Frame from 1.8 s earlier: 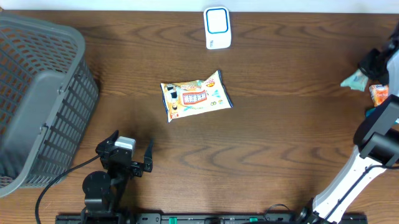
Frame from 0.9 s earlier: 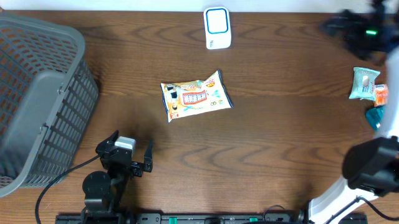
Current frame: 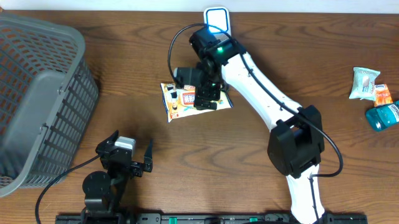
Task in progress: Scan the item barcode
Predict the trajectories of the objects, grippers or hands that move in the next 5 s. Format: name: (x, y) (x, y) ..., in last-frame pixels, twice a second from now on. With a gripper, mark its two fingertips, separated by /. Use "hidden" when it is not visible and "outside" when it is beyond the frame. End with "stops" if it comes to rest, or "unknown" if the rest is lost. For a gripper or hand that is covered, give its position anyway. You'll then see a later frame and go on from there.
yellow and white snack bag: (196, 96) (196, 96) (201, 103) (199, 131) (198, 147) (198, 147) (198, 147) (198, 147) (193, 140) (198, 139) (202, 125)
robot's right gripper: (199, 107)/(200, 80) (201, 112)/(200, 91) (205, 109)/(205, 109) (200, 115)/(201, 109) (193, 147)/(200, 123) (219, 147)/(239, 123) (201, 151)/(217, 127) (191, 170)/(202, 146) (195, 149)/(195, 149) (195, 143)/(195, 143) (198, 129)/(198, 129)

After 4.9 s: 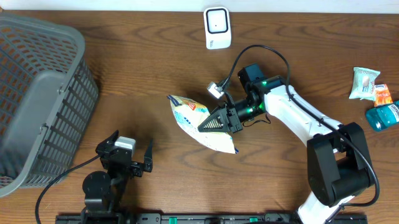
yellow and white snack bag: (202, 124) (203, 129) (207, 132) (225, 126) (249, 125) (257, 126) (296, 105) (233, 80) (229, 89) (224, 99) (219, 108)
robot's right gripper: (199, 128)/(199, 128) (199, 132)/(199, 132) (202, 131)/(202, 131) (220, 121)/(220, 121) (244, 119)/(244, 119) (253, 119)/(253, 120) (291, 104)/(291, 104) (232, 77)/(232, 77) (223, 98)/(223, 98) (225, 82)/(226, 82) (206, 102)/(234, 103)

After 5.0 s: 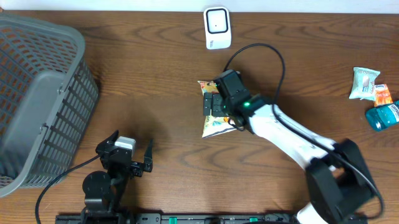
yellow and white snack bag: (219, 108) (218, 106) (216, 105) (228, 117) (238, 128) (243, 123) (261, 85) (260, 45) (235, 14) (222, 7) (233, 8)
robot's right gripper: (206, 102)/(234, 103) (211, 108)/(224, 109) (211, 108)/(211, 109) (228, 122)/(228, 122) (230, 130)/(230, 130) (233, 132)/(234, 132) (272, 101)/(272, 101) (255, 36)/(255, 36) (234, 8)/(234, 8) outside (222, 1)/(222, 1)

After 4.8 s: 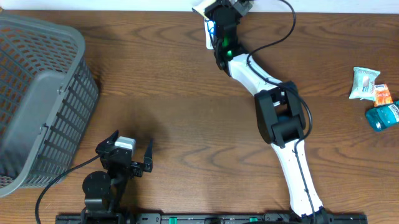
yellow and white snack bag: (216, 2) (258, 16) (300, 30) (337, 47) (357, 79) (369, 84) stops
pale teal wipes packet: (364, 83) (364, 83) (364, 83) (365, 84) (372, 89) (388, 95) stops
robot's right gripper: outside outside outside (332, 57)/(332, 57) (361, 79)/(361, 79) (366, 62)/(395, 76) (387, 11)/outside (373, 88)/outside (376, 123)/outside (346, 131)/outside (310, 133)/(363, 119)

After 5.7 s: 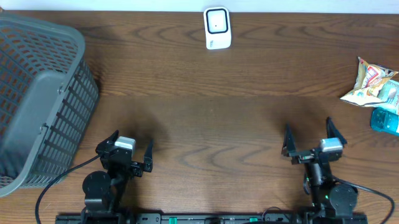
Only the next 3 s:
robot's left gripper: (119, 131)/(151, 140) (119, 131)/(151, 140) (119, 131)/(151, 140) (116, 124)/(149, 133) (110, 125)/(143, 130) (104, 127)/(138, 128) (105, 127)/(138, 128)

